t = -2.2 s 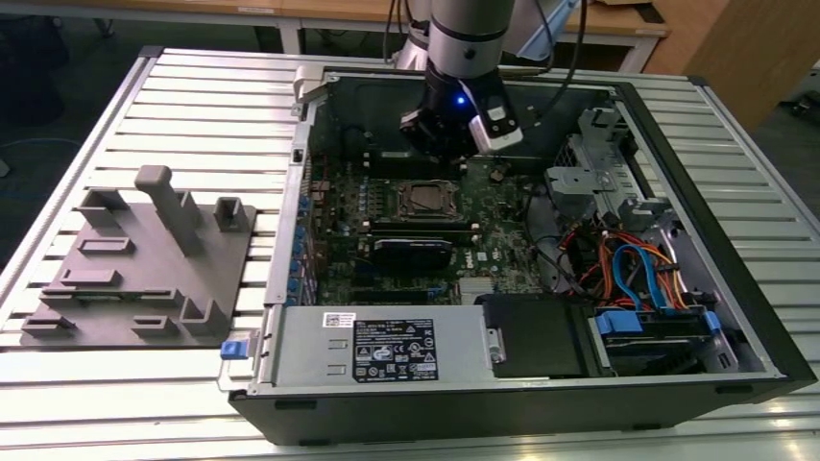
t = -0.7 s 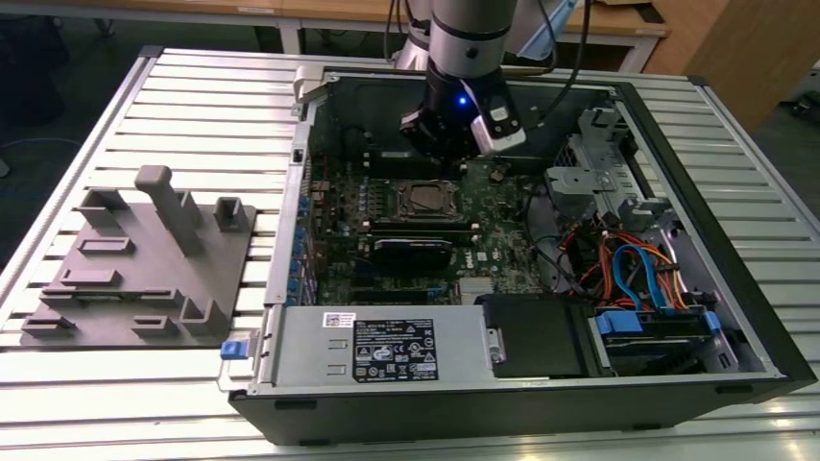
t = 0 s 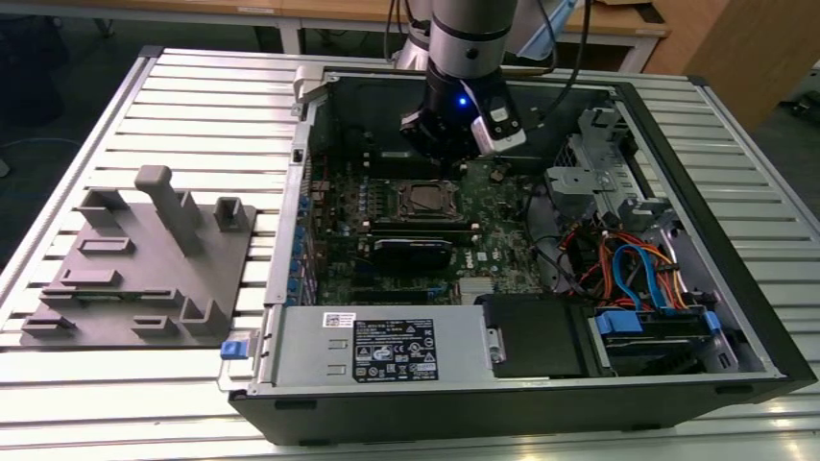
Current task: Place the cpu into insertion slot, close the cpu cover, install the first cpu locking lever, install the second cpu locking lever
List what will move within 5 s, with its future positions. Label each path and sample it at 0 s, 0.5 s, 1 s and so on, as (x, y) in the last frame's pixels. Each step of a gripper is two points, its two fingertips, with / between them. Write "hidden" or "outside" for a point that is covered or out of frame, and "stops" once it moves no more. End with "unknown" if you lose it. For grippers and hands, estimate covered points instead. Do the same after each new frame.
gripper: (441, 181)/(441, 181) (441, 182)/(441, 181) (441, 180)/(441, 180) (442, 179)/(441, 179) (442, 183)/(442, 183) (443, 190)/(443, 190) (440, 194)/(440, 194) (438, 198)/(437, 198) stops

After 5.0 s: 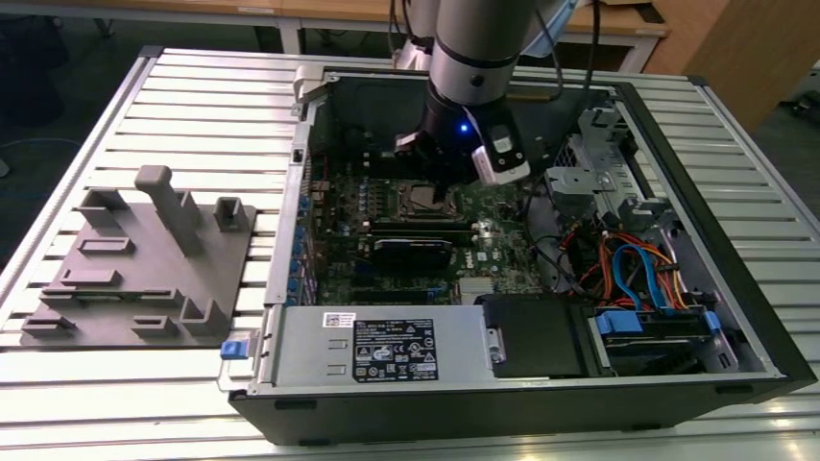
metal cpu locking lever: (441, 202) (438, 203) (437, 204) (434, 205) (432, 206) (429, 207) stops
gripper: (436, 203)/(436, 203) (432, 205)/(432, 205) (428, 208)/(428, 208) (425, 210)/(425, 210) (417, 211)/(417, 211) (413, 212)/(413, 212) (413, 214)/(412, 214) (411, 217)/(411, 216) (407, 216)/(407, 216) stops

